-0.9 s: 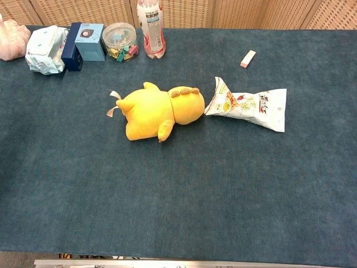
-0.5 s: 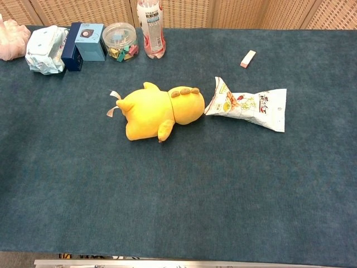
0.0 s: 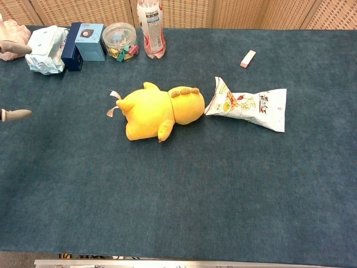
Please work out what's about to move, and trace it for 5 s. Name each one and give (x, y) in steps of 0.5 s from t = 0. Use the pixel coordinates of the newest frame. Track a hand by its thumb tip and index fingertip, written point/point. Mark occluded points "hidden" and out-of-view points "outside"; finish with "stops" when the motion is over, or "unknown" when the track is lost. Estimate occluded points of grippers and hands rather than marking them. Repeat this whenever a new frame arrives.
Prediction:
left robot hand: (31, 113)/(31, 50) (91, 123)/(105, 54) (130, 126)/(152, 80) (148, 125)/(165, 83) (151, 125)/(162, 87) (146, 106)/(155, 69) (163, 120)/(173, 80) (153, 113)/(159, 77) (156, 112)/(164, 73) (155, 116)/(161, 80) (136, 105)/(140, 69)

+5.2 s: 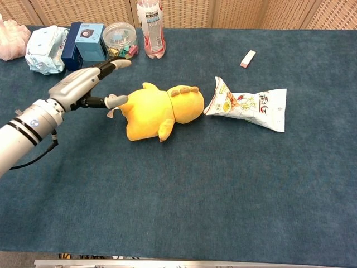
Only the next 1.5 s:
left robot hand: (127, 99)/(131, 63) (73, 103)/(67, 41) (12, 104)/(0, 40) outside

